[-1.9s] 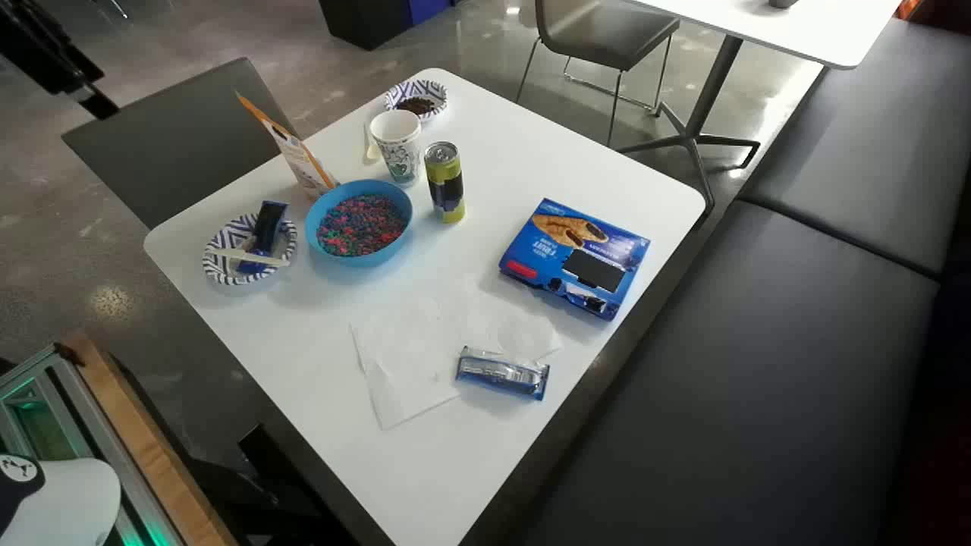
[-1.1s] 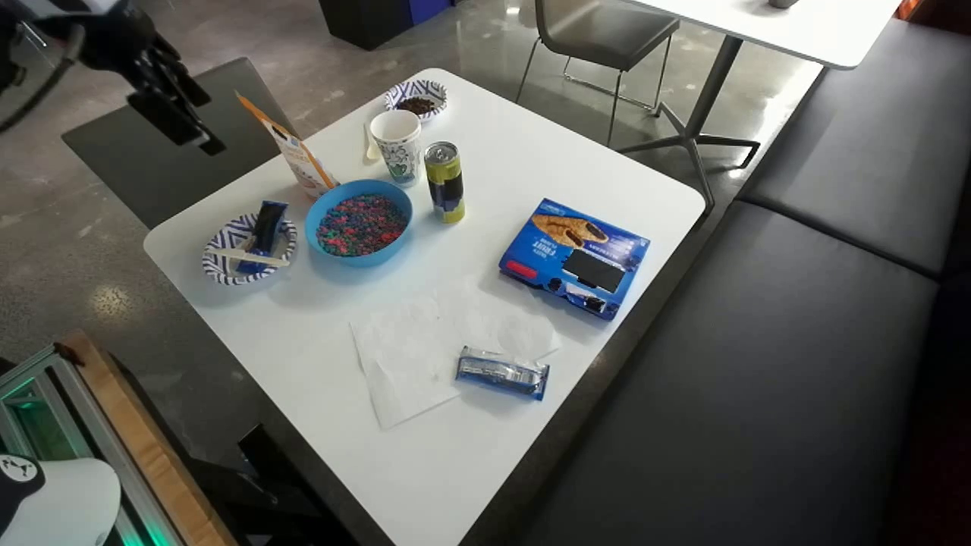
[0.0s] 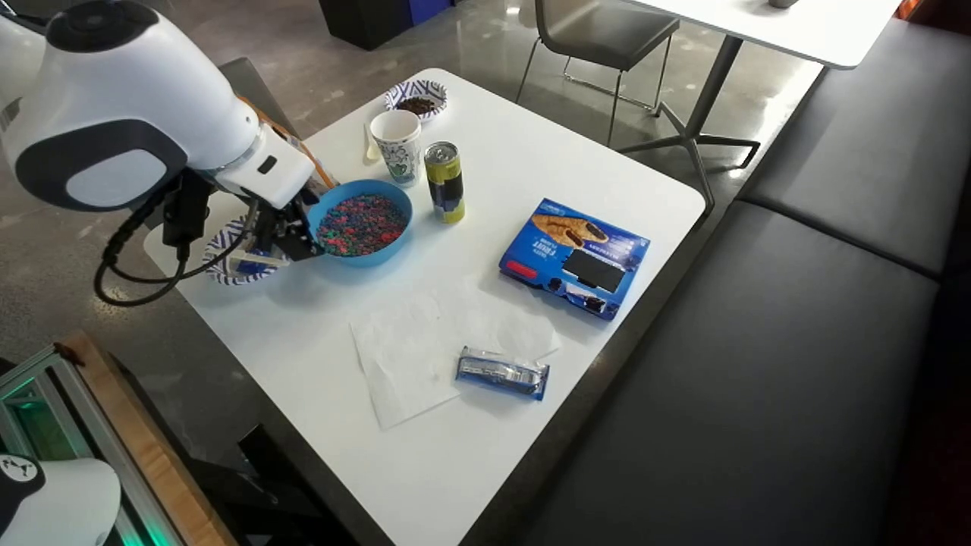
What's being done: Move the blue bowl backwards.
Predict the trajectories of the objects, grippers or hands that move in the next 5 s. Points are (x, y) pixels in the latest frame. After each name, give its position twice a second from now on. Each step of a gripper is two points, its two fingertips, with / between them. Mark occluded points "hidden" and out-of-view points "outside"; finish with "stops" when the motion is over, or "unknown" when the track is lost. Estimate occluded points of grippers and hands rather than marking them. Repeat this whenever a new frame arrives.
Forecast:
gripper: (318, 251)/(312, 205) (321, 257)/(316, 210) (326, 252)/(322, 203) (344, 272)/(343, 222) (364, 264)/(361, 228) (374, 264)/(372, 245) (377, 264)/(374, 250) (379, 272)/(371, 242) (375, 278)/(368, 250) (370, 265)/(366, 249) (369, 264)/(365, 247)

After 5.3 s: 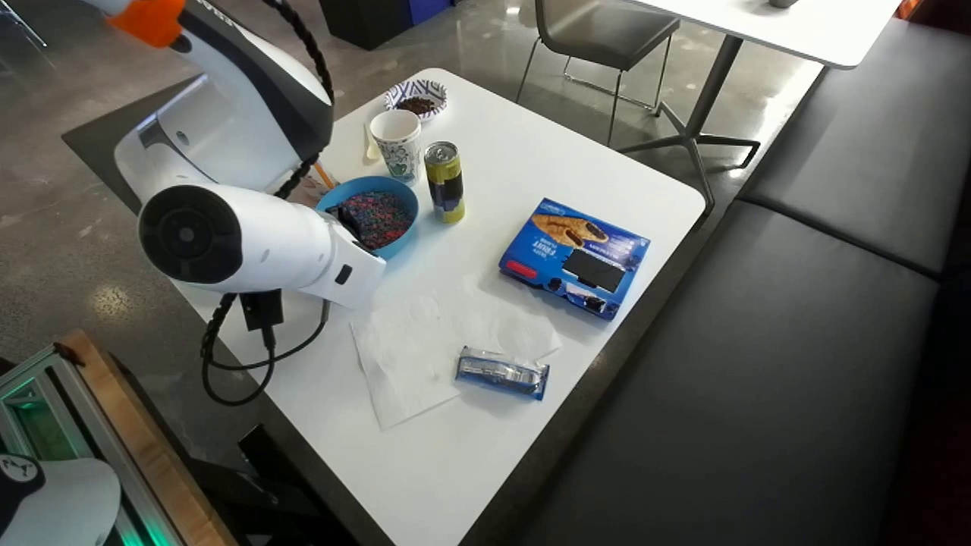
blue bowl of colorful cereal: (367, 220) (367, 220) (363, 219) (355, 224) (351, 237) (356, 259) (368, 261) (373, 252) (376, 241) (379, 237) (378, 249)
gripper: (368, 260)/(366, 250) (369, 265)/(365, 248) (363, 258)/(362, 254) (360, 260)/(360, 257) (345, 280)/(345, 276) (345, 303)/(346, 300) (354, 307)/(355, 303) (362, 296)/(362, 293) (366, 288)/(366, 285) (371, 284)/(371, 280) (370, 295)/(370, 292)

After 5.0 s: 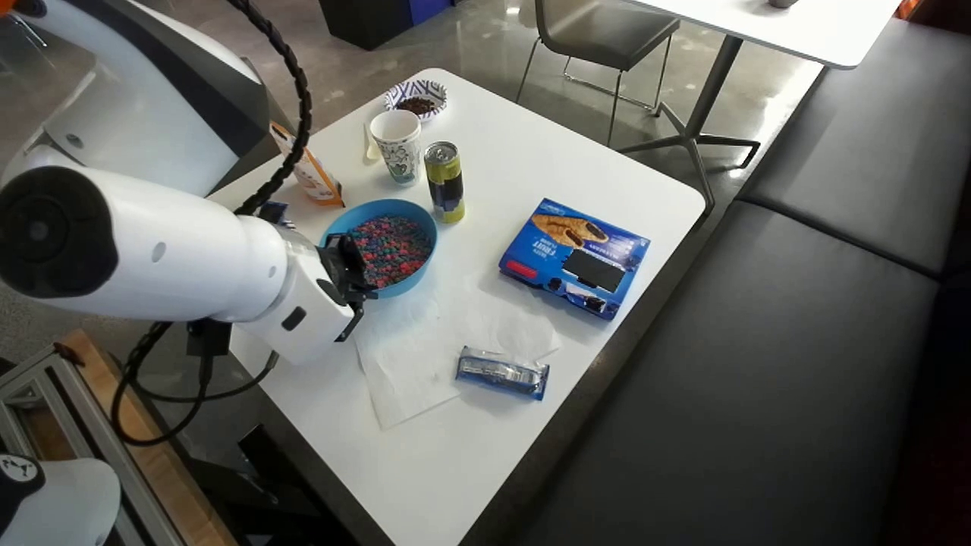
blue bowl of colorful cereal: (378, 249) (395, 264) (395, 254) (382, 227) (371, 185) (370, 124) (393, 73) (431, 47) (443, 40) (454, 49) (467, 63)
gripper: (370, 295)/(370, 292) (389, 314)/(389, 310) (397, 306)/(397, 303) (382, 289)/(381, 284) (376, 240)/(375, 235) (385, 164)/(384, 160) (419, 106)/(417, 102) (460, 77)/(458, 73) (467, 68)/(465, 64) (470, 91)/(469, 88) (497, 92)/(495, 90)

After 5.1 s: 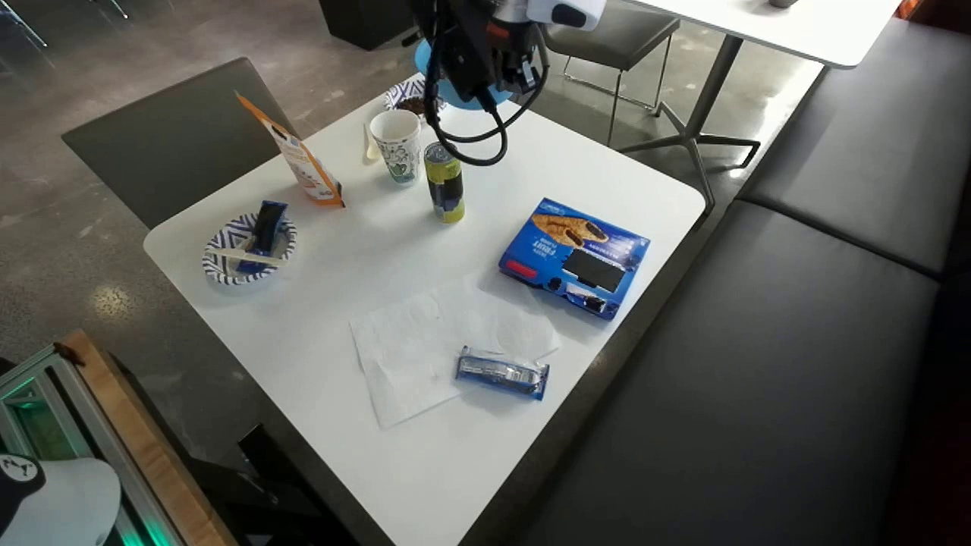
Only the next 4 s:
blue bowl of colorful cereal: (470, 67) (479, 77) (488, 91) (494, 107) (498, 121) (502, 135) stops
gripper: (503, 90)/(501, 87) (512, 95)/(511, 93) (522, 116)/(521, 113) (526, 131)/(524, 128) (528, 145)/(527, 143) (531, 156)/(530, 154) (532, 162)/(531, 160) (534, 159)/(529, 150) (564, 134)/(541, 100)

